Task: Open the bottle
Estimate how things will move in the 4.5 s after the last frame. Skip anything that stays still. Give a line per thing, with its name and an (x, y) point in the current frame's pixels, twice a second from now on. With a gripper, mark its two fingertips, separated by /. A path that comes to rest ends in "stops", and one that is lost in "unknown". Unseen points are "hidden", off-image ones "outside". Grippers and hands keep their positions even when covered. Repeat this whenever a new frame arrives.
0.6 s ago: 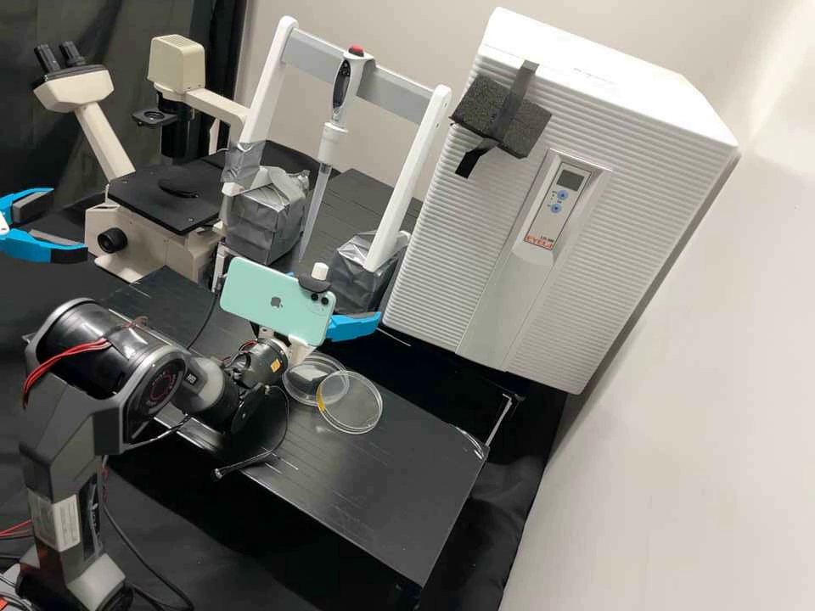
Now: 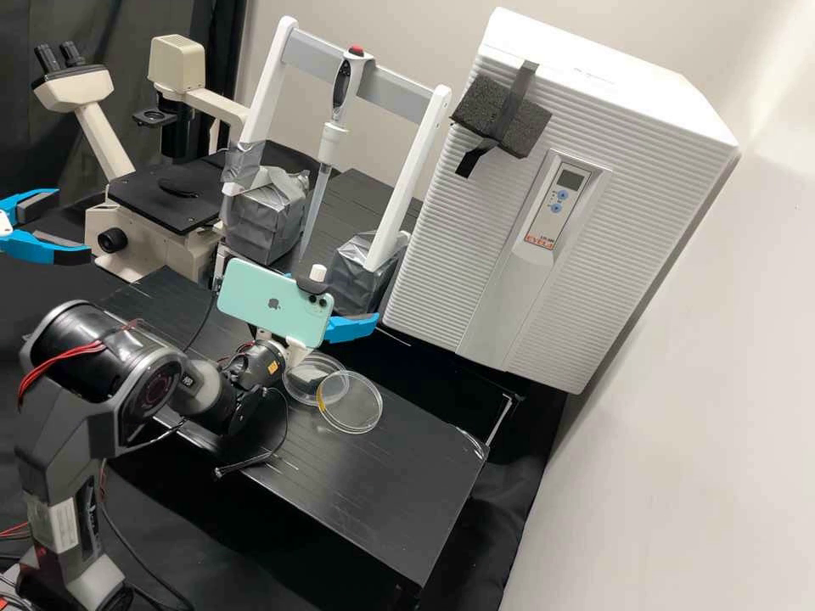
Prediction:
robot's right gripper: (379, 323)/(274, 273) (349, 323)/(240, 278) (346, 329)/(239, 282) (306, 301)/(278, 289) (302, 296)/(275, 285) (302, 296)/(274, 285) (303, 295)/(275, 283) (302, 292)/(275, 280) (303, 278)/(275, 267) (304, 275)/(276, 264)

